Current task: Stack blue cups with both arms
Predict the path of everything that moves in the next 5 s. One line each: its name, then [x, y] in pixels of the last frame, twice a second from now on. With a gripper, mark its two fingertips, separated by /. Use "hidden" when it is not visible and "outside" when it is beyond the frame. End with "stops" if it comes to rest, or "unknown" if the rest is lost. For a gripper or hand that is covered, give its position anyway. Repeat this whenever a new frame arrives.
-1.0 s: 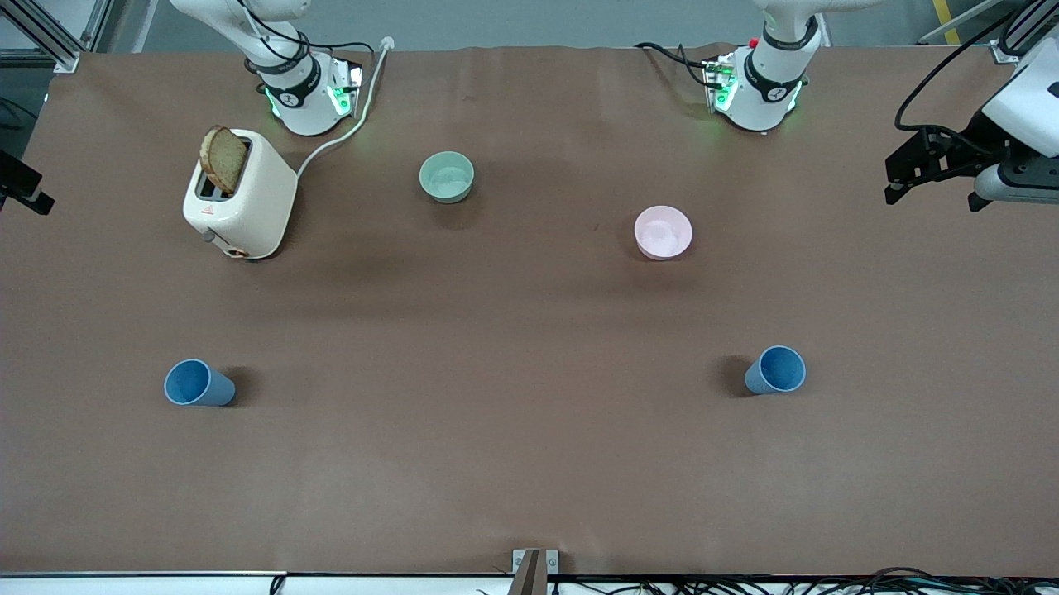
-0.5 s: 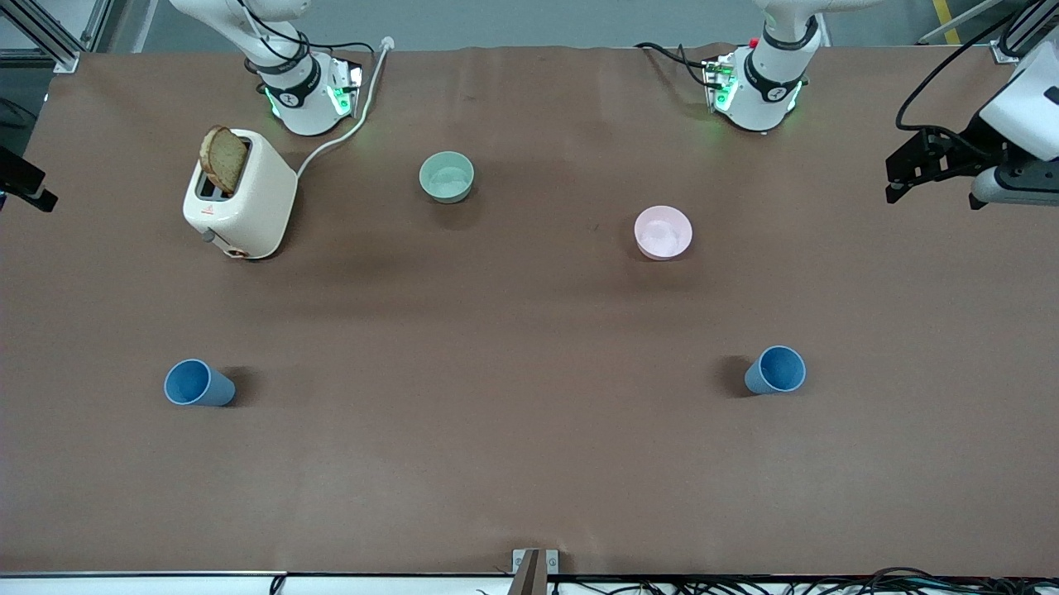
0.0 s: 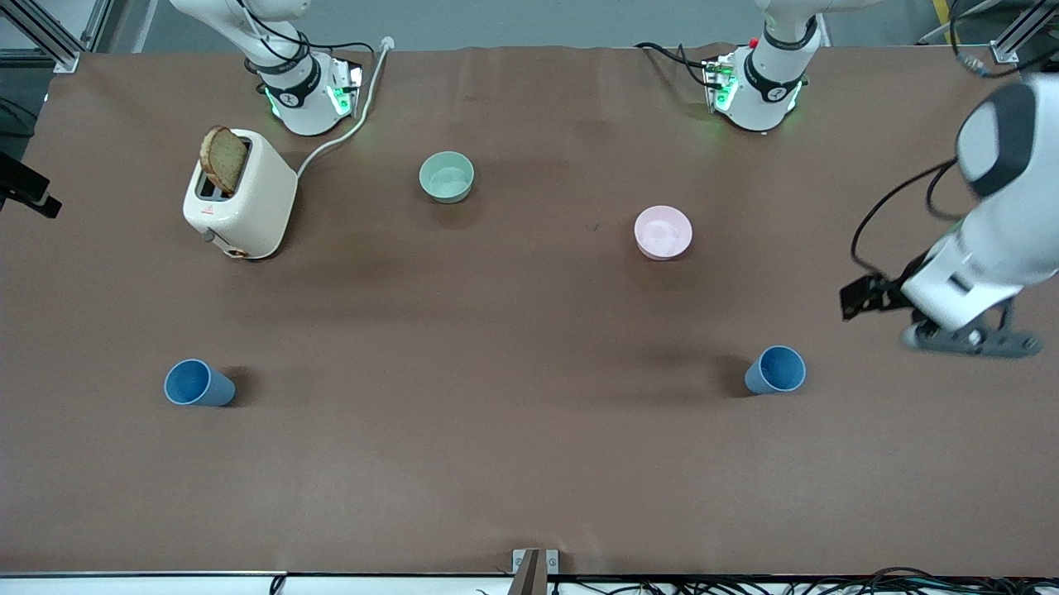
blue cup: [199, 383] [199, 383] [199, 383] [199, 383] [199, 383] [193, 396] [196, 387] [295, 370] [425, 330] [510, 287] [524, 290]
blue cup: [774, 370] [774, 370] [774, 370] [762, 368] [719, 359] [586, 319] [530, 314] stops
robot's left gripper: [845, 319]/[908, 324] [798, 384]/[849, 388] [781, 380]/[818, 383] [785, 377]/[795, 378] [741, 368]/[744, 368] [598, 318]/[600, 317] [539, 311]/[541, 311] [535, 329]/[559, 324] [651, 339]/[710, 330] [810, 277]/[884, 277] [861, 219]/[939, 225]
robot's right gripper: outside/[55, 214] [23, 308]/[88, 309] [102, 374]/[155, 374] [143, 380]/[191, 379] [175, 384]/[197, 383] [173, 400]/[175, 400] [168, 388]/[170, 388] [257, 378]/[259, 378] [406, 328]/[408, 328] [496, 278]/[498, 279] [502, 289]/[504, 289]

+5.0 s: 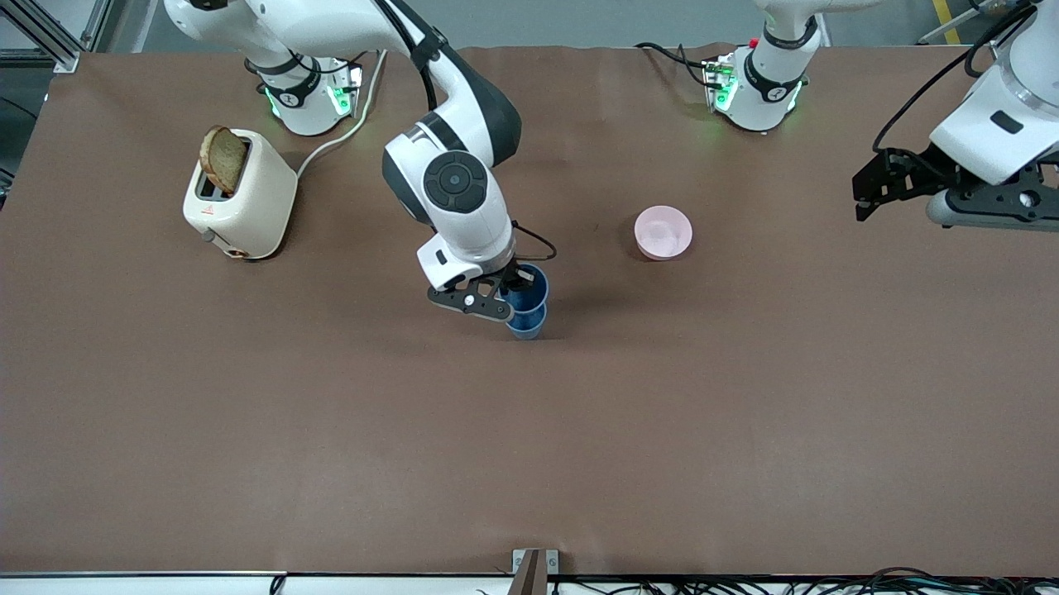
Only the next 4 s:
robot's left gripper: [861, 215]/[939, 221] [851, 188]/[927, 194] [838, 187]/[910, 192] [860, 196]/[931, 198] [857, 200]/[928, 202] [857, 201]/[928, 203] [872, 203]/[944, 203] [879, 205]/[952, 204] [881, 206]/[954, 205]
robot's right gripper: [503, 288]/[505, 289] [509, 287]/[511, 288] [502, 297]/[504, 297] [508, 299]/[511, 300] [489, 302]/[518, 309] [330, 317]/[384, 335] [96, 283]/[155, 303] outside/[42, 229] outside/[53, 226]

